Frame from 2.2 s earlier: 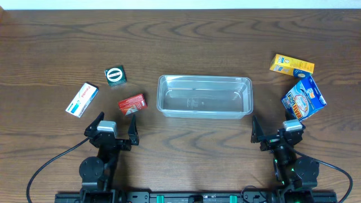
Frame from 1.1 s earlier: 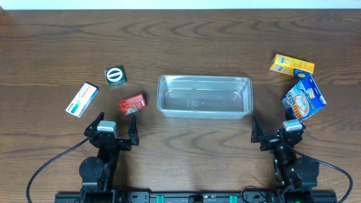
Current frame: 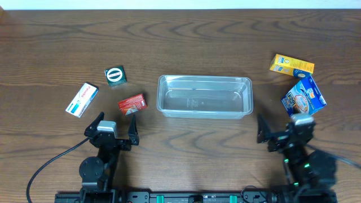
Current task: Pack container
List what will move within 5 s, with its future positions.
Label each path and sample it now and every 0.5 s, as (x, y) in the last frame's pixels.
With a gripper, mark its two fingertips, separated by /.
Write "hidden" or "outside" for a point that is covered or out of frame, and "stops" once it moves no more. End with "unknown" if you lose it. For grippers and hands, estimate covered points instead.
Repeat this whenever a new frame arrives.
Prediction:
blue KoolFever box: (303, 99) (303, 99) (303, 99) (303, 99) (303, 99) (300, 100) (302, 100) (306, 86) (284, 65) (242, 54) (223, 64)
robot's right gripper: (261, 113)/(294, 107) (288, 81)/(327, 74) (297, 72)/(329, 69) (302, 80)/(324, 82) (304, 85)/(315, 86) (311, 87)/(312, 87) (313, 86)/(313, 86) (323, 72)/(323, 72) (299, 51)/(299, 51) (251, 40)/(251, 40) (229, 52)/(229, 52)

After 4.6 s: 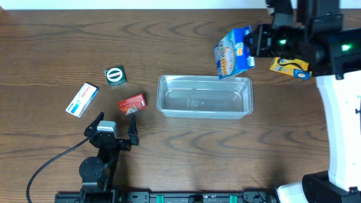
blue KoolFever box: (234, 52) (220, 67) (216, 75) (213, 82) (211, 83) (210, 87) (210, 90) stops
robot's right gripper: (243, 41)/(243, 41) (228, 56)/(228, 56) (222, 67)/(222, 67) (218, 68)/(218, 68) (215, 70)/(215, 70) (215, 75)/(215, 75) (214, 77)/(214, 77) (210, 77)/(215, 78) (210, 76)/(216, 77) (216, 77)/(217, 76) (210, 83)/(210, 83)

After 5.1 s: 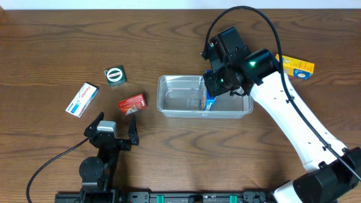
blue KoolFever box: (209, 91) (220, 94) (230, 97) (230, 97) (230, 97) (230, 97) (229, 97) (224, 98) (219, 99) stops
robot's right gripper: (212, 84)/(212, 84) (224, 85)/(224, 85) (235, 92)/(235, 92) (253, 92)/(253, 92) (257, 94)/(257, 94) (254, 96)/(254, 96) (248, 97)/(255, 97) (249, 97)/(250, 97) (244, 81)/(249, 81) (268, 53)/(296, 60) (295, 47)/(318, 63)

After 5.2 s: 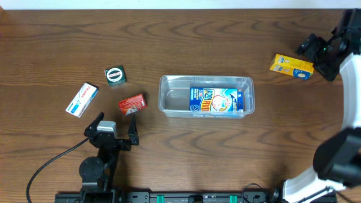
yellow box with blue end: (292, 67) (292, 67) (292, 66) (292, 66) (292, 64) (292, 64) (290, 66) (289, 68) (291, 61) (264, 52) (233, 81)
robot's right gripper: (298, 52)/(318, 70) (298, 47)/(318, 65) (301, 49)/(316, 71) (290, 58)/(302, 79) (290, 55)/(301, 75) (284, 54)/(297, 75) (285, 62)/(293, 71) (283, 66)/(292, 73) (290, 56)/(301, 61) (253, 57)/(266, 57) (218, 84)/(228, 76)

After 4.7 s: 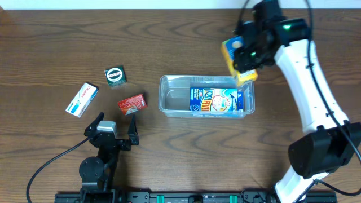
yellow box with blue end: (239, 61) (228, 98) (227, 99) (226, 100) (225, 100) (225, 101) (221, 101) (216, 101) (210, 100) (197, 104) (195, 104)
robot's right gripper: (232, 68)/(244, 63) (215, 88)/(224, 79) (214, 88)/(224, 79) (221, 97)/(231, 92) (235, 102)/(241, 99) (233, 107)/(239, 105) (230, 103)/(236, 100) (224, 98)/(230, 95) (214, 96)/(221, 93) (202, 94)/(209, 91) (181, 93)/(189, 89)

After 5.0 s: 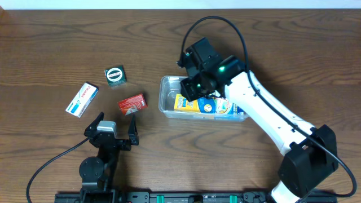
yellow box with blue end: (195, 104) (195, 104) (195, 104) (195, 104) (195, 104) (197, 105) (205, 105) (210, 106) (214, 106) (218, 107) (220, 107)
robot's right gripper: (181, 93)/(189, 89) (168, 91)/(168, 91) (171, 97)/(171, 97) (172, 98)/(172, 98) (172, 99)/(172, 99) (173, 101)/(176, 101) (174, 105)/(180, 105) (182, 108)/(187, 108) (188, 108)/(193, 108) (191, 108)/(196, 108) (193, 108)/(197, 108)

